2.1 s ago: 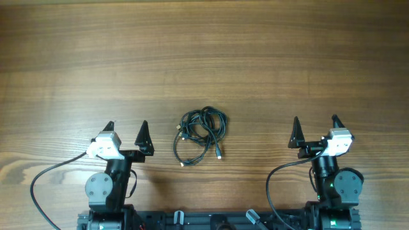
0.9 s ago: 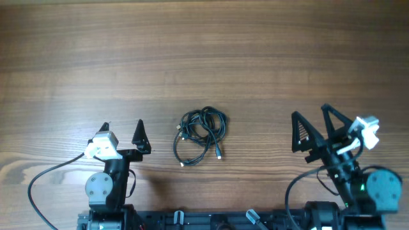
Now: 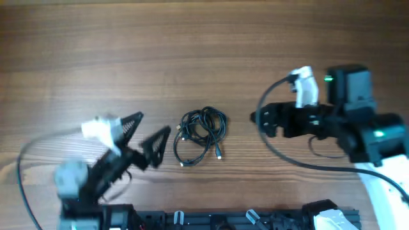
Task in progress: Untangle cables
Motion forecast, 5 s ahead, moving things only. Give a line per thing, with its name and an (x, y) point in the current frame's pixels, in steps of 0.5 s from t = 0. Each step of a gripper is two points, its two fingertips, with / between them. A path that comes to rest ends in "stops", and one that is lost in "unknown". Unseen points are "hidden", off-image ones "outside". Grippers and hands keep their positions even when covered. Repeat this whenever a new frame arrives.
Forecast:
thick black cable: (206, 128) (206, 128) (206, 128) (206, 128) (206, 128) (199, 101) (196, 68) (218, 66) (204, 58) (197, 42) (191, 36)
thin black cable: (197, 137) (197, 137) (197, 137) (197, 137) (198, 137) (192, 115) (188, 88) (198, 86) (195, 80) (193, 62) (190, 60)
thin black cable: (202, 126) (202, 126) (202, 126) (203, 127) (203, 127) (195, 101) (193, 71) (214, 70) (201, 64) (197, 49) (192, 46)
robot's left gripper: (141, 113)/(168, 128) (154, 110)/(174, 97) (134, 116)/(156, 98) (116, 121)/(135, 97) (115, 123)/(133, 99) (142, 106)/(157, 89) (173, 93)/(175, 91) (140, 105)/(147, 98) (195, 90)/(204, 84) (185, 90)/(185, 90) (180, 34)/(180, 34)
robot's right gripper: (253, 116)/(278, 113) (221, 119)/(251, 117) (195, 111)/(216, 111) (193, 122)/(206, 121) (194, 122)/(205, 121) (194, 62)/(194, 62) (190, 58)/(190, 58) (219, 43)/(219, 44) (199, 38)/(199, 38) (227, 55)/(227, 55) (233, 54)/(252, 62)

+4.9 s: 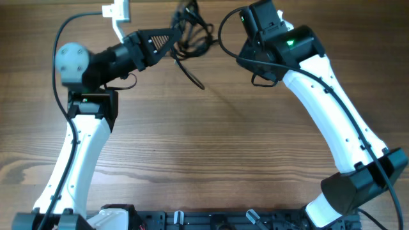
thick black cable: (191, 29) (195, 53) (207, 55) (220, 50) (221, 24) (216, 29) (203, 61) (200, 65) (203, 59) (205, 55) (198, 59)
thin black cable: (192, 49) (190, 81) (190, 82) (181, 92) (180, 95) (181, 98) (170, 131) (169, 131) (169, 126) (170, 125) (169, 132)
thin black cable: (194, 37) (194, 64) (206, 68) (216, 71) (218, 57) (219, 63) (206, 94) (201, 99) (217, 108) (227, 110) (212, 101)
robot's left gripper: (180, 33)/(180, 33) (189, 47)/(189, 47) (191, 47)/(191, 47) (152, 77)/(152, 77) (136, 95)/(148, 69) (155, 79)/(168, 61) (166, 71)/(172, 59) (189, 71)/(195, 64) (194, 60)/(194, 60) (181, 52)/(181, 52) (174, 59)/(174, 59)
robot's right gripper: (248, 58)/(259, 64) (203, 41)/(232, 49) (205, 43)/(211, 46) (245, 41)/(246, 41) (227, 1)/(227, 1) (223, 39)/(223, 39) (199, 52)/(199, 52) (191, 57)/(192, 57) (221, 62)/(223, 63) (239, 59)/(253, 63) (202, 53)/(227, 49)

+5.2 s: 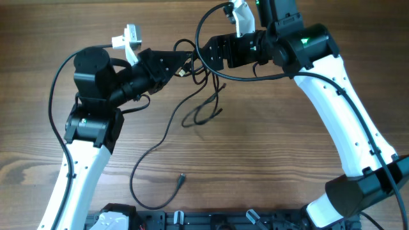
thick black cable: (195, 61) (194, 62) (192, 63) (181, 68) (177, 68) (190, 54) (189, 49) (208, 83) (195, 109) (190, 112) (189, 100)
thin black cable: (169, 135) (170, 138) (172, 143) (171, 147) (172, 141) (184, 123) (194, 112) (212, 110) (205, 128) (204, 132) (205, 127)
thin black cable: (206, 97) (202, 104) (201, 105) (195, 104) (201, 102) (223, 95) (225, 88) (219, 96) (206, 104) stops
robot's left gripper: (185, 55)/(185, 55) (187, 56)/(188, 56) (181, 56)/(181, 56) (152, 76)/(152, 76) (157, 50)/(157, 50) (173, 37)/(173, 37) (161, 58)/(161, 58) (128, 87)/(131, 80) (179, 68)/(189, 63) (165, 94)/(177, 82) (195, 109)/(195, 109)
robot's right gripper: (200, 55)/(224, 50) (196, 60)/(212, 52) (197, 54)/(197, 54) (219, 38)/(220, 38) (207, 34)/(238, 41) (199, 55)/(224, 59) (229, 48)/(230, 48) (243, 37)/(244, 38) (206, 30)/(208, 30) (219, 61)/(237, 65) (211, 69)/(231, 74)

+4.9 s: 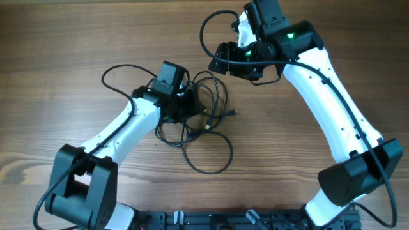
thick black cable: (190, 112) (187, 52) (158, 35) (158, 33) (120, 27) (139, 43) (181, 46) (194, 53) (223, 58) (270, 66) (316, 73)
thin black cable: (204, 132) (211, 103) (199, 107) (197, 111) stops
thin black cable: (204, 105) (212, 97) (202, 96) stops
robot's left gripper: (189, 112)/(201, 107) (193, 34)/(193, 34) outside outside outside outside (173, 1)/(173, 1) (192, 8)/(192, 8) (175, 43)/(195, 20) (164, 67)/(188, 45) (164, 70)/(188, 48)
robot's right gripper: (211, 68)/(230, 72) (210, 69)/(228, 74) (205, 70)/(232, 74) (206, 69)/(235, 73) (207, 67)/(236, 72) (188, 61)/(205, 47) (190, 60)/(205, 40) (194, 53)/(197, 49) (198, 39)/(198, 39) outside outside

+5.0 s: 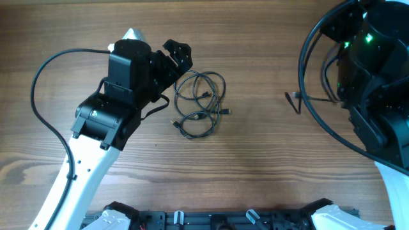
thick black cable: (316, 73) (266, 71) (221, 71) (201, 80) (201, 80) (200, 79) (199, 75) (195, 62) (170, 33) (139, 27) (125, 22)
robot's left gripper: (164, 70)/(188, 48) (158, 50)/(183, 35) (179, 47)/(177, 12) (186, 43)/(180, 22) (185, 41)/(180, 23) (182, 34)/(180, 28) (180, 30)/(180, 30) (189, 19)/(189, 19) outside outside outside
robot's right gripper: outside (252, 22)/(252, 22) (217, 56)/(217, 56) (183, 65)/(183, 65) (190, 57)/(191, 56) (189, 63)/(189, 63) (183, 58)/(214, 41) (208, 57)/(243, 51) (209, 58)/(243, 53) (211, 62)/(245, 57) (210, 65)/(244, 61)

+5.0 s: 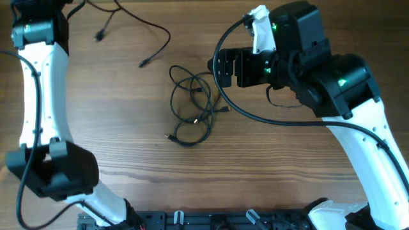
thick black cable: (125, 22) (96, 23) (160, 12) (100, 20) (89, 40) (90, 40) (91, 42) (87, 42) (75, 40) stops
robot's left gripper: outside outside outside (7, 8)/outside (32, 42)/(50, 23) (15, 73)/(35, 57) (29, 72)/(44, 63) (21, 48)/(21, 48) outside/(8, 25) (89, 44)/(89, 44) (82, 58)/(82, 58)
robot's right gripper: (210, 65)/(244, 61) (203, 62)/(236, 60) (205, 68)/(239, 67) (206, 69)/(240, 69) (207, 70)/(240, 70) (208, 72)/(241, 72) (208, 72)/(241, 73) (208, 72)/(241, 73) (208, 72)/(242, 74) stops

